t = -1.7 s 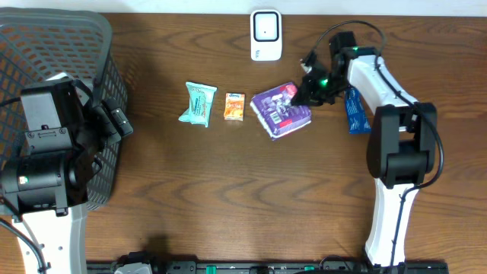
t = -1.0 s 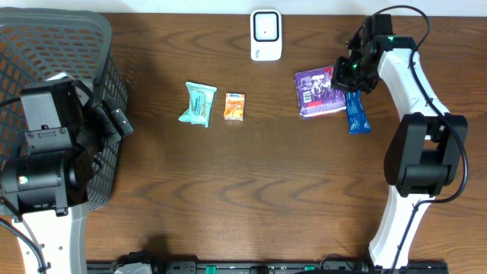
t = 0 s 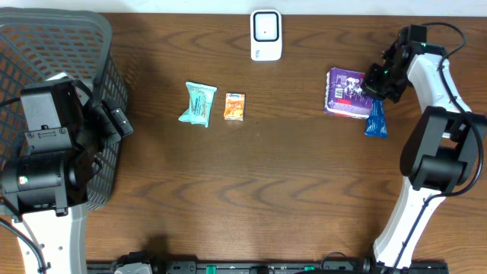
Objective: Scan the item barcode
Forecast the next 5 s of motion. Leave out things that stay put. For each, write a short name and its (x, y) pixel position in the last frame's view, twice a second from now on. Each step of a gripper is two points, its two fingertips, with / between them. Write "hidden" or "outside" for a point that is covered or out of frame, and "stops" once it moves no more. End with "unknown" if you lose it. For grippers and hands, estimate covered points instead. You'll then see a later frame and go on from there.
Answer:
purple and pink packet: (349, 94) (343, 95) (336, 96) (330, 97) stops
small orange packet: (234, 107) (234, 107) (234, 107) (234, 107) (234, 107) (234, 107) (239, 96) (254, 100) (269, 99) (274, 97) (274, 97)
robot's right gripper: (364, 93)/(364, 93) (344, 93)/(344, 93) (342, 82)/(357, 88) (290, 73)/(315, 77) (229, 102)/(248, 103) (237, 111)/(237, 111) (242, 100)/(243, 100) (253, 107)/(253, 107) (270, 101)/(279, 104) (260, 68)/(285, 76) (201, 86)/(225, 89)

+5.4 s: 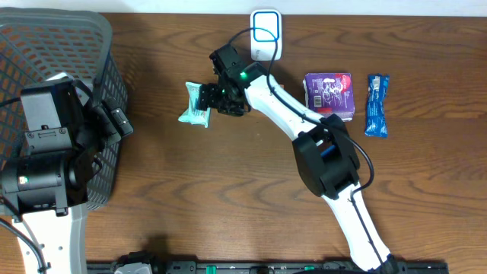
small orange packet: (274, 97) (274, 97) hidden (277, 98) (282, 100) stops
teal wipes packet: (199, 104) (198, 105) (202, 105) (239, 96) (263, 90) (263, 90) (263, 90) hidden (230, 95) (232, 90) (236, 95)
robot's right gripper: (198, 106)/(221, 111) (195, 104)/(211, 108) (207, 105)/(207, 105) (263, 71)/(263, 71) (241, 86)/(255, 78) (240, 100)/(259, 85) (252, 106)/(272, 89) (259, 93)/(260, 93) (228, 105)/(228, 105) (230, 92)/(231, 92) (240, 107)/(251, 113)

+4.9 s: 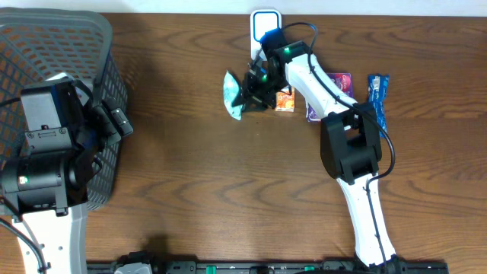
teal wipes packet: (234, 95) (243, 95) (251, 96) (250, 99) (249, 100) (249, 101) (250, 101) (246, 102) (242, 103) stops
robot's right gripper: (235, 105)/(242, 109) (258, 91)/(279, 94) (260, 79)/(263, 79) (253, 106)/(255, 105) (242, 91)/(255, 90) (241, 100)/(250, 99) (240, 104)/(263, 102) (238, 97)/(263, 95) (226, 115)/(251, 112) (253, 79)/(288, 80) (320, 66)/(357, 68)

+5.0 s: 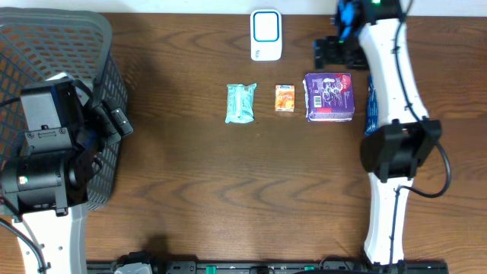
purple and pink packet: (330, 97) (330, 97) (330, 97) (330, 97) (330, 97) (324, 97) (299, 97) (314, 91) (342, 84) (324, 84) (326, 88)
small orange packet: (285, 98) (285, 98) (285, 98) (285, 98) (285, 98) (281, 99) (263, 100) (256, 101) stops
robot's right gripper: (320, 66)/(357, 68) (368, 71)/(404, 78) (381, 76)/(416, 87) (337, 89)/(357, 99) (335, 92)/(357, 101) (339, 98)/(341, 99) (310, 95)/(310, 95) (325, 86)/(325, 86) (351, 70)/(351, 70) (292, 98)/(314, 87) (296, 59)/(324, 56)

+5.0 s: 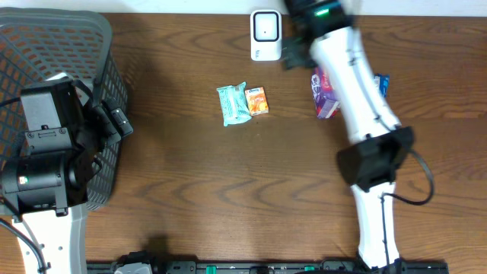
purple and pink packet: (326, 88) (326, 87) (291, 97) (291, 97) (291, 98) (288, 46) (270, 30) (312, 50) (397, 86) (481, 122) (481, 122)
robot's right gripper: (296, 59)/(324, 56) (337, 81)/(355, 83) (306, 83)/(330, 86) (301, 89)/(319, 93) (302, 100)/(302, 100) (303, 42)/(303, 42) (271, 28)/(271, 28) (327, 27)/(327, 27) (471, 80)/(471, 80) (478, 80)/outside (394, 86)/(417, 99)

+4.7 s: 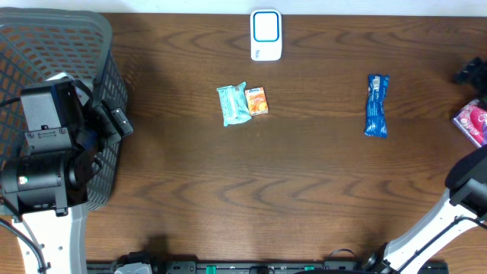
blue Oreo packet: (377, 105) (377, 105) (375, 104) (363, 97) (339, 94) (334, 99) (340, 104) (343, 107) (340, 108) (326, 106) (312, 103)
robot's right gripper: (451, 77)/(476, 100) (383, 98)/(405, 109) (376, 113)/(376, 113) (366, 95)/(366, 95) (341, 107)/(343, 106) (309, 105)/(325, 97) (334, 94)/(354, 91) (323, 110)/(343, 103) (342, 111)/(353, 107) (321, 104)/(321, 104) (300, 99)/(300, 99)

